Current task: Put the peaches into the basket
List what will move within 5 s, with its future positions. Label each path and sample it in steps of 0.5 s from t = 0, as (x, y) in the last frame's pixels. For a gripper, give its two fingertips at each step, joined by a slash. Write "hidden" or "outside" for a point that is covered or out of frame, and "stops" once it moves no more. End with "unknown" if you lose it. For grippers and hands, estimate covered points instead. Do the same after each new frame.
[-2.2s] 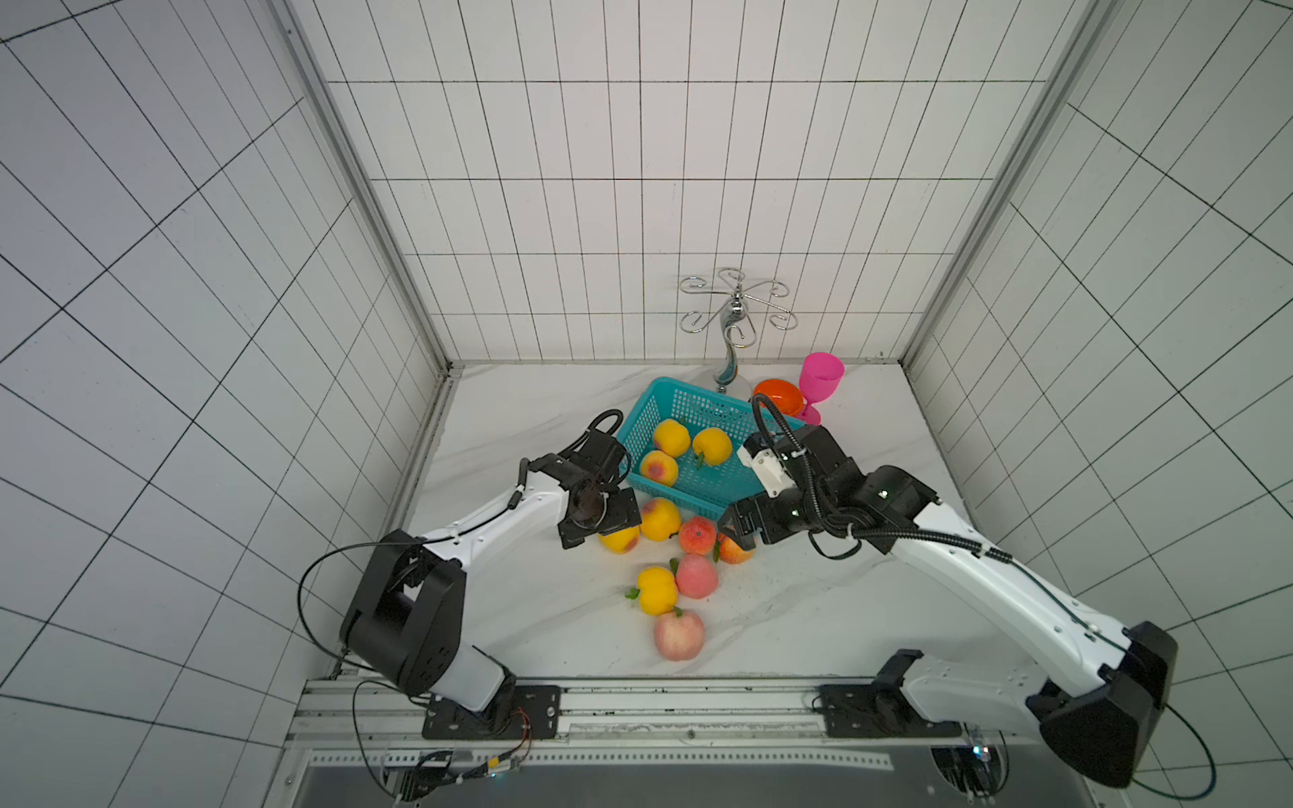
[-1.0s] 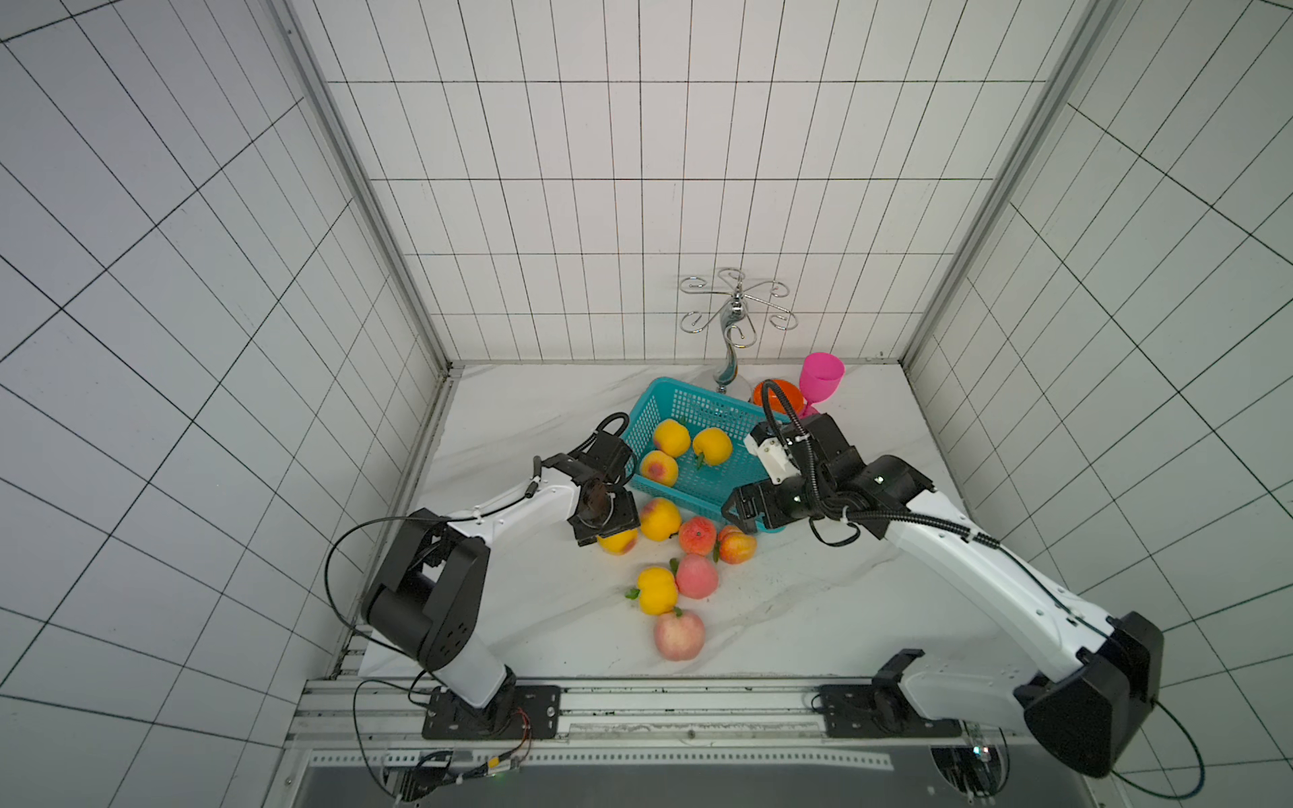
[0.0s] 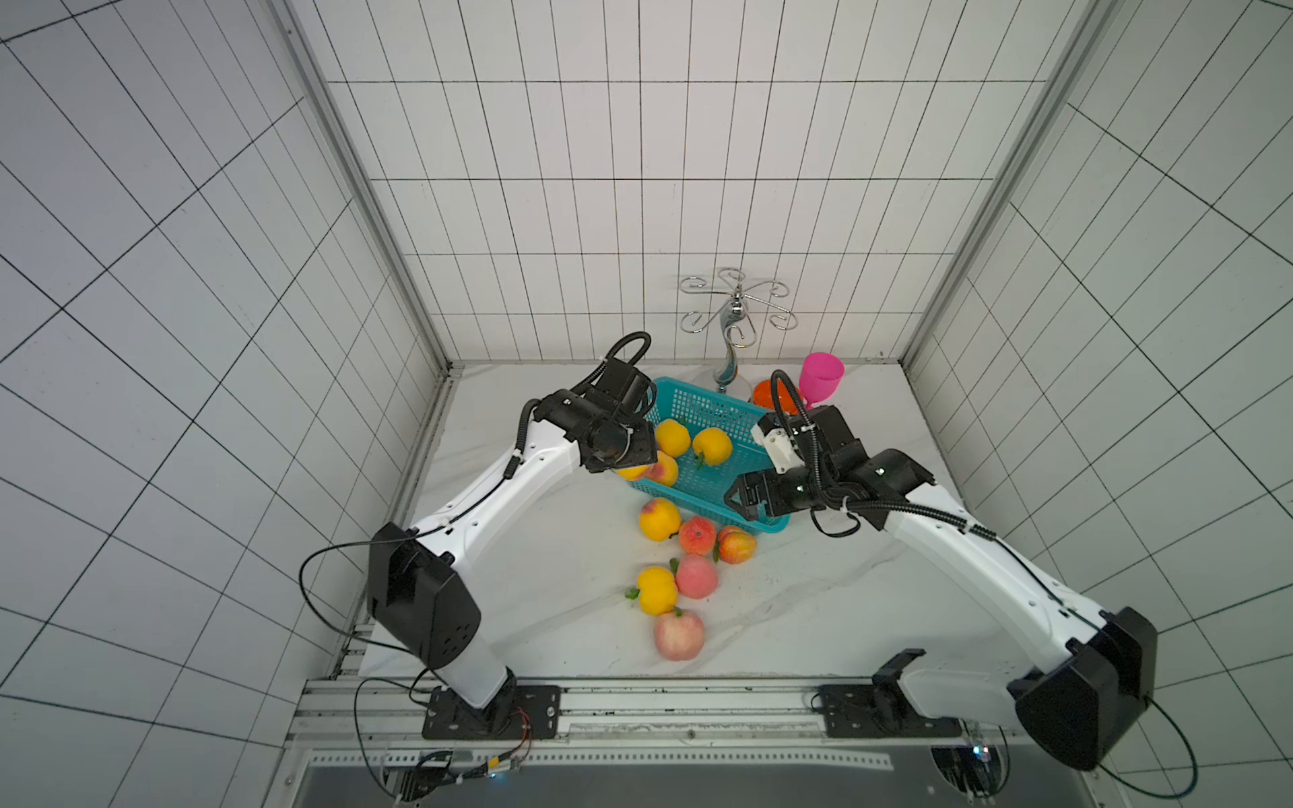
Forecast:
yellow peach: (630, 459) (666, 436) (690, 446) (697, 462) (697, 472) (696, 474) stops
left gripper: (614, 467)/(653, 454) (646, 440)/(685, 436) (671, 448)/(710, 448) (678, 462)/(717, 464) (679, 468)/(717, 474) (675, 467)/(721, 474) (675, 467)/(721, 473) (673, 463)/(721, 468) (661, 471)/(708, 473) (644, 511)/(691, 513) (618, 530)/(654, 516)
right gripper: (746, 519)/(727, 491) (749, 506)/(731, 478) (757, 503)/(741, 475) (759, 503)/(743, 475) (760, 503)/(743, 475) (760, 503)/(744, 474) (763, 501)/(747, 473) (765, 502)/(748, 473) (769, 512)/(750, 483) (764, 547)/(741, 517) (733, 605)/(712, 568)

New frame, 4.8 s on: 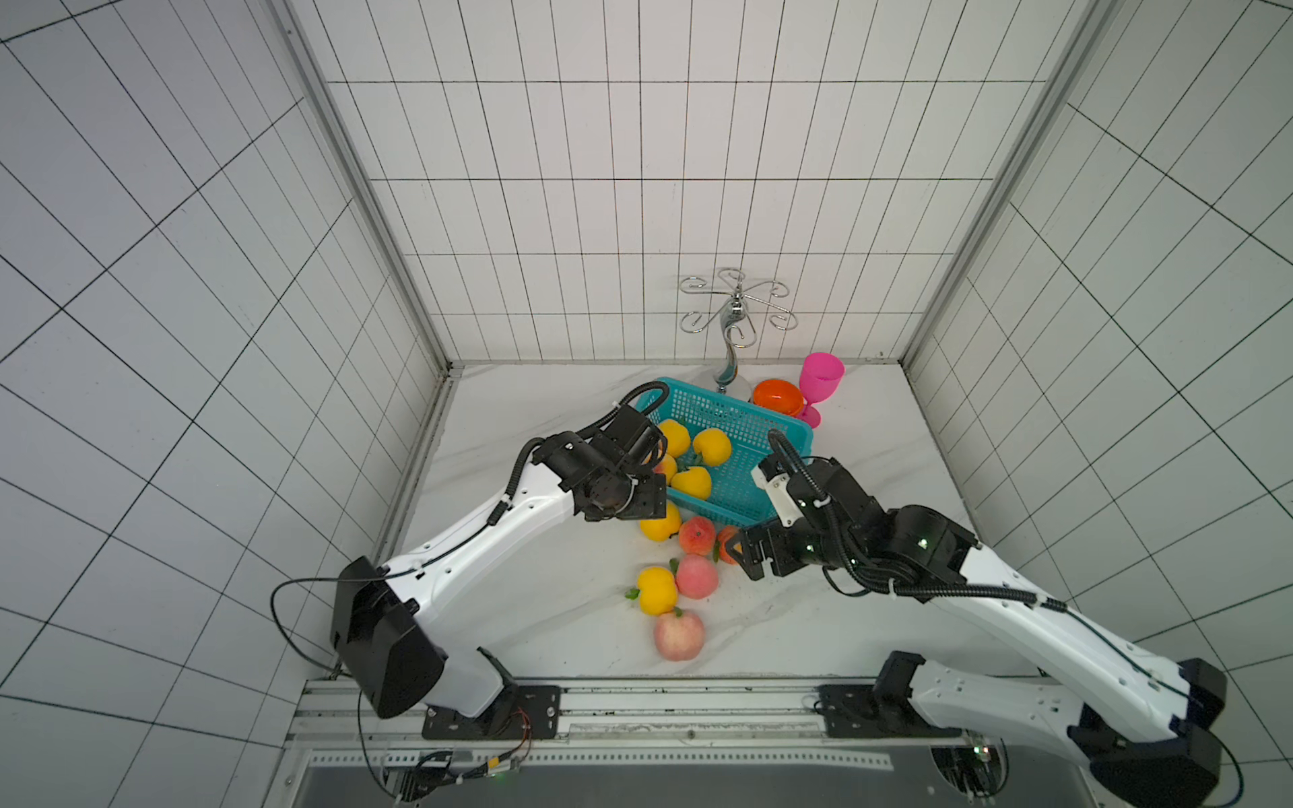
pale pink peach: (679, 634) (679, 634) (679, 634) (679, 634) (679, 634) (679, 634) (679, 634) (684, 630) (701, 598) (727, 529) (751, 490)
left gripper: (620, 517)/(665, 513) (613, 549)/(638, 521) (609, 570)/(628, 536) (608, 579)/(625, 544) (608, 580)/(624, 545) (609, 580)/(625, 545) (611, 579)/(627, 545) (615, 574)/(629, 541) (621, 562)/(633, 527) (630, 541)/(642, 508) (639, 518)/(651, 485)
right gripper: (750, 580)/(727, 545) (707, 642)/(690, 601) (686, 663)/(673, 620) (675, 668)/(664, 625) (670, 665)/(659, 625) (669, 663)/(659, 623) (670, 660)/(659, 622) (676, 657)/(664, 618) (699, 627)/(686, 588) (728, 560)/(713, 523) (751, 515)/(739, 482)

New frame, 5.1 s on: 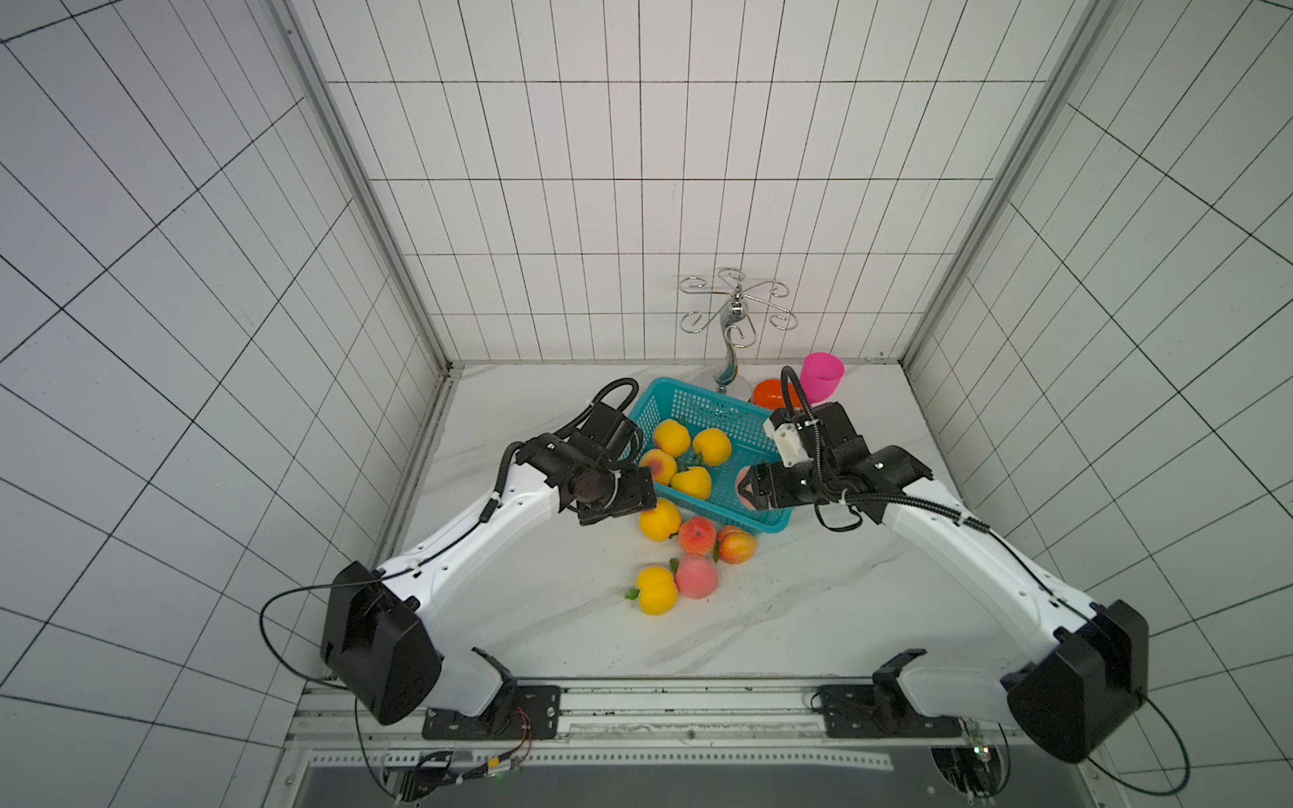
right gripper: (756, 507)/(743, 475) (754, 491)/(741, 459) (752, 485)/(739, 452) (746, 481)/(735, 450) stops

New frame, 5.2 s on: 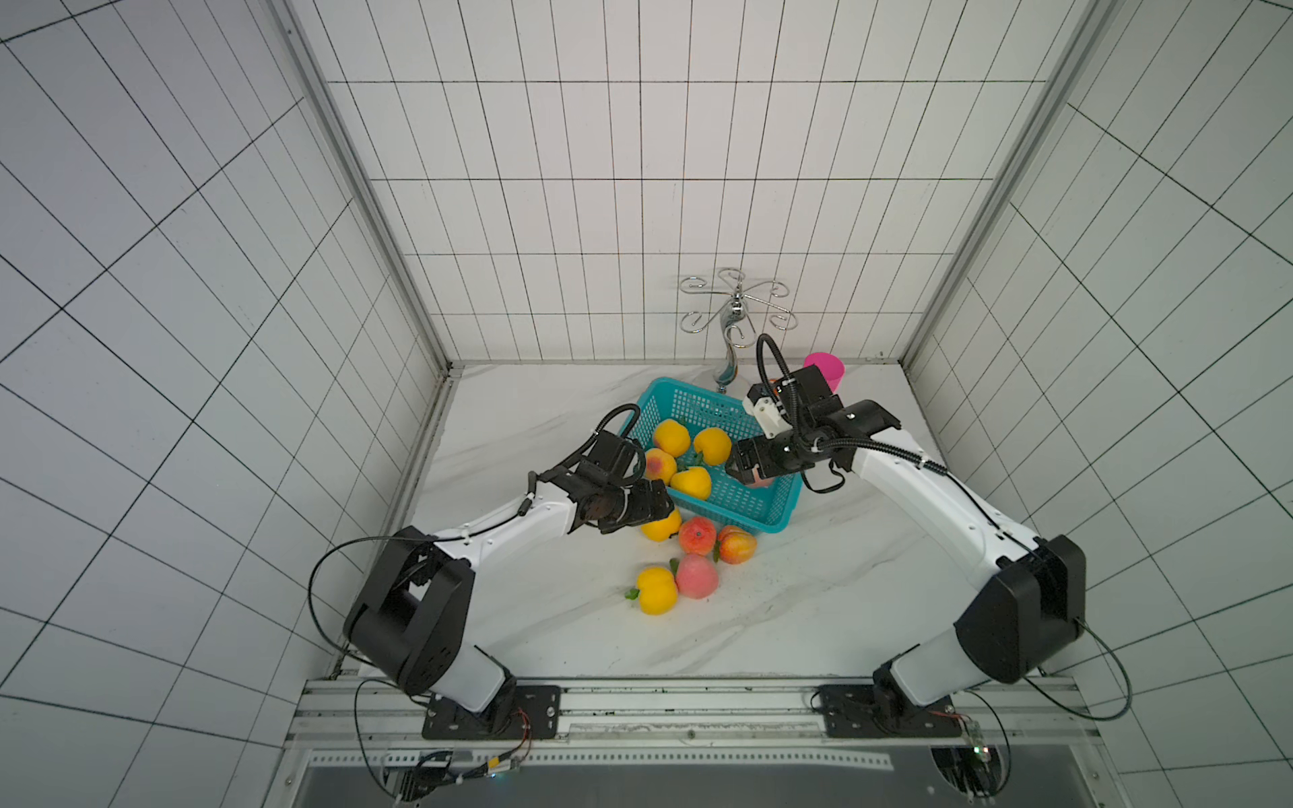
yellow peach with red blush: (659, 519) (659, 519) (659, 519) (655, 522) (647, 528) (644, 515) (665, 469) (692, 455) (721, 465) (741, 481) (735, 489)
left gripper: (653, 525)/(669, 495) (655, 529)/(673, 499) (655, 531)/(675, 503) (650, 532)/(671, 508) (640, 538)/(663, 514) (636, 525)/(661, 501) (656, 479)/(683, 456) (681, 464)/(711, 444) (707, 471)/(739, 457) (725, 485)/(761, 475) (719, 489)/(755, 485)
right gripper: (743, 483)/(729, 452) (737, 497)/(723, 467) (737, 497)/(723, 467) (737, 496)/(723, 466) (737, 495)/(723, 465) (739, 493)/(725, 461) (752, 483)/(739, 451) (763, 477)/(751, 445) (774, 473)/(764, 442) (780, 477)/(770, 446) (784, 477)/(774, 446)

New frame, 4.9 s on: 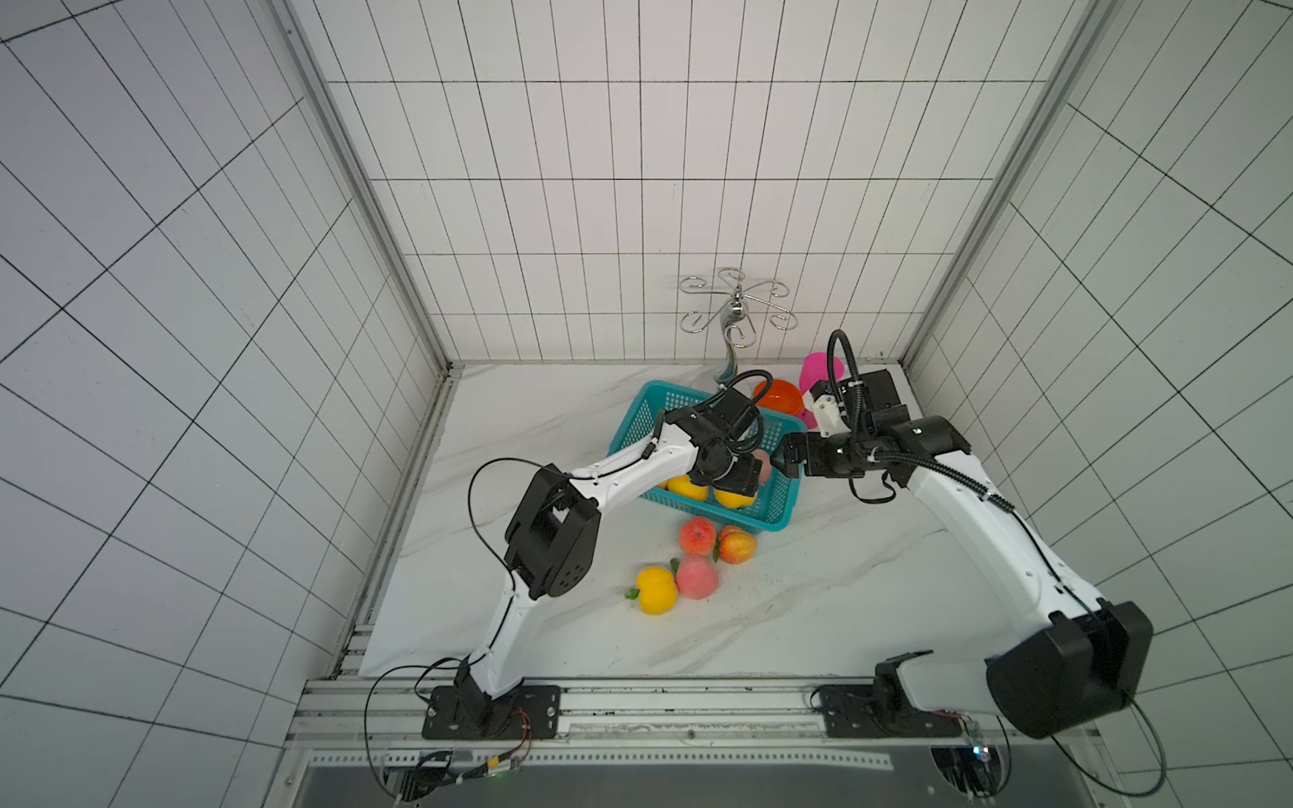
left gripper: (719, 489)/(756, 485) (716, 490)/(754, 489) (714, 489)/(757, 489) (706, 477)/(749, 473) (672, 506)/(711, 497) (651, 551)/(681, 529) (645, 584)/(666, 554) (643, 590)/(663, 556) (641, 582)/(662, 548) (645, 574)/(665, 542) (646, 569)/(666, 537)
right gripper: (784, 477)/(774, 446) (785, 477)/(774, 446) (786, 477)/(775, 446) (793, 482)/(783, 450) (776, 520)/(765, 487) (756, 548)/(744, 514) (738, 565)/(727, 529) stops

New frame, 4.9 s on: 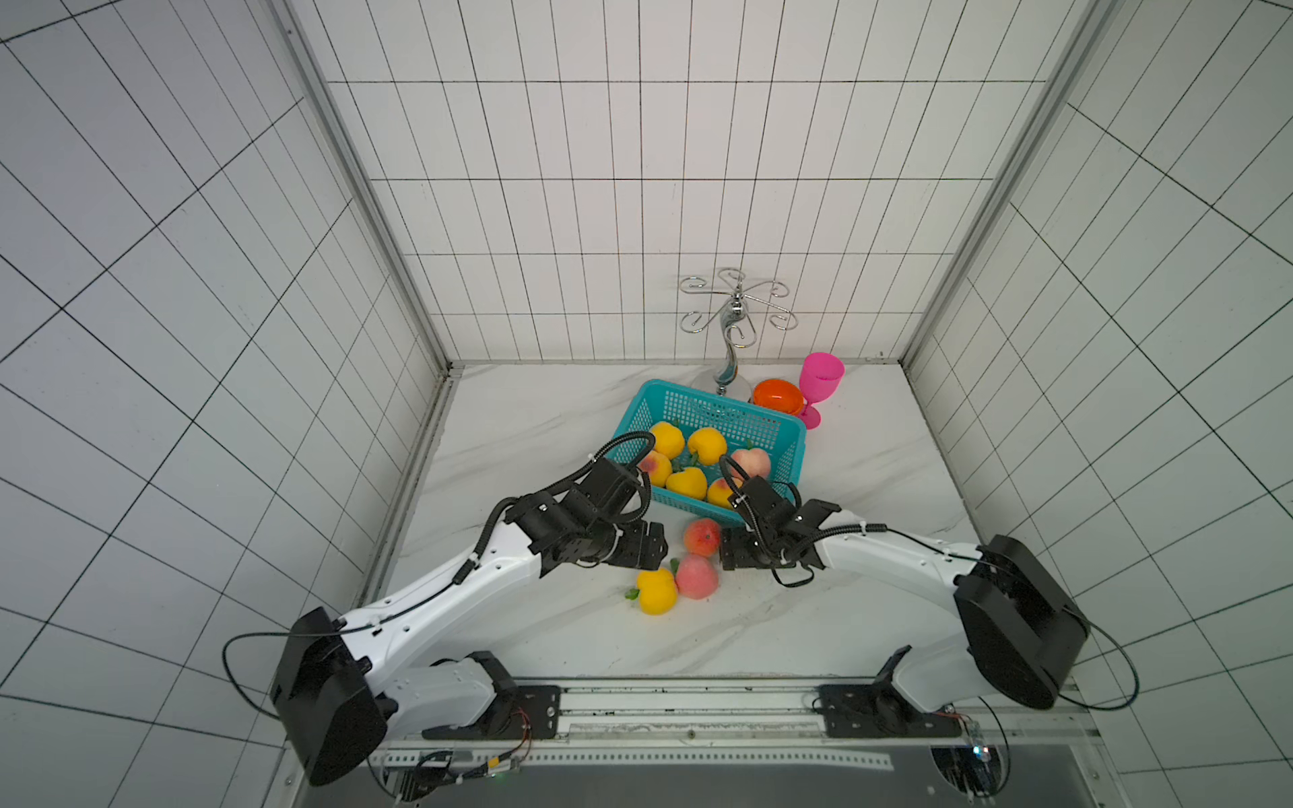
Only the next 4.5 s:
pale pink peach: (750, 467) (757, 469) (762, 472) (763, 473) (762, 468) (761, 463) (765, 459) (758, 459) (764, 452) (775, 455)

